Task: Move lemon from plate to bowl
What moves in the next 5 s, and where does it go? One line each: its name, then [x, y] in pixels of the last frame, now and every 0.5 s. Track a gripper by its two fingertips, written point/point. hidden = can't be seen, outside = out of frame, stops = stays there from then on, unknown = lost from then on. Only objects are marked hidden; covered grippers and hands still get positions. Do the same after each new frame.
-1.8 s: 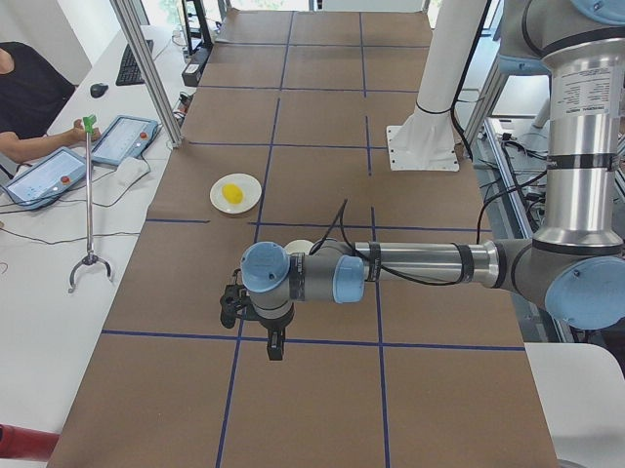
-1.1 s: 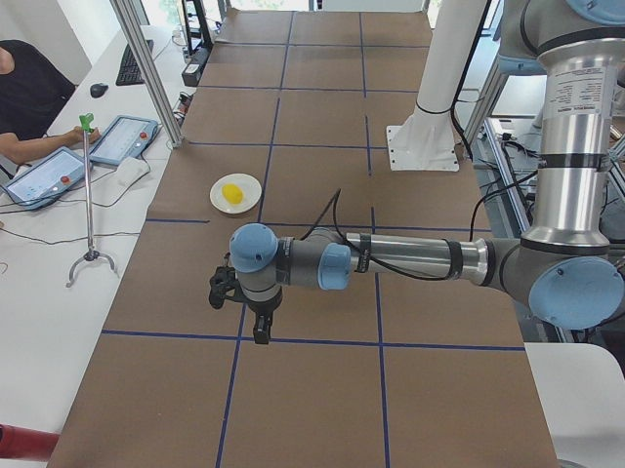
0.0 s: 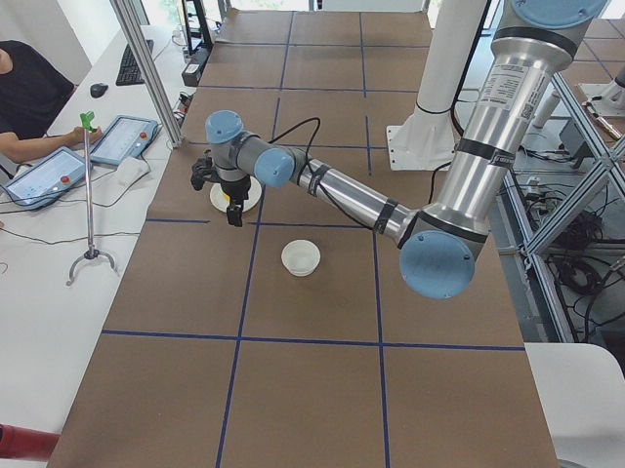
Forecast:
robot gripper: [234, 226]/[236, 217] [234, 214]/[236, 206] [234, 203]/[236, 195] [233, 193]/[235, 186] [228, 196]/[230, 187] [223, 198]/[226, 189] [224, 200]/[227, 190] [226, 202]/[229, 192] [228, 204]/[231, 193] [230, 203]/[233, 192] [232, 202]/[235, 190]

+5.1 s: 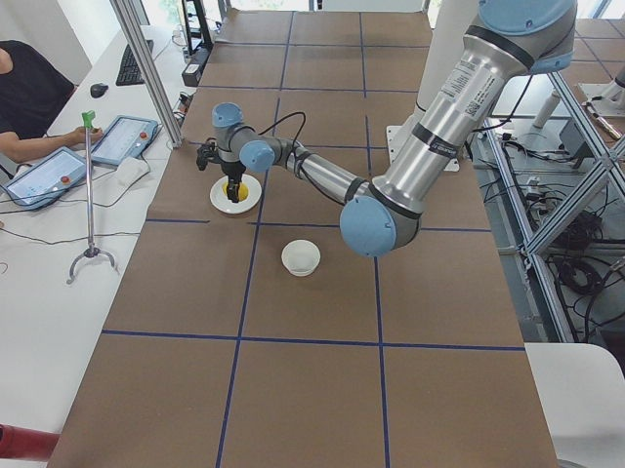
yellow lemon: [236, 191] [265, 214] [294, 238] [301, 249] [301, 254] [301, 256] [301, 256] [301, 256] hidden hidden hidden
robot gripper: [232, 202]/[235, 190] [264, 228]/[266, 214] [297, 252]/[298, 239] [307, 260]/[308, 248] [309, 263]/[310, 250] [302, 273]/[303, 261] [284, 292]/[286, 281] [266, 311]/[269, 300] [268, 330]/[271, 319] [282, 348]/[284, 338] [284, 351]/[286, 341]

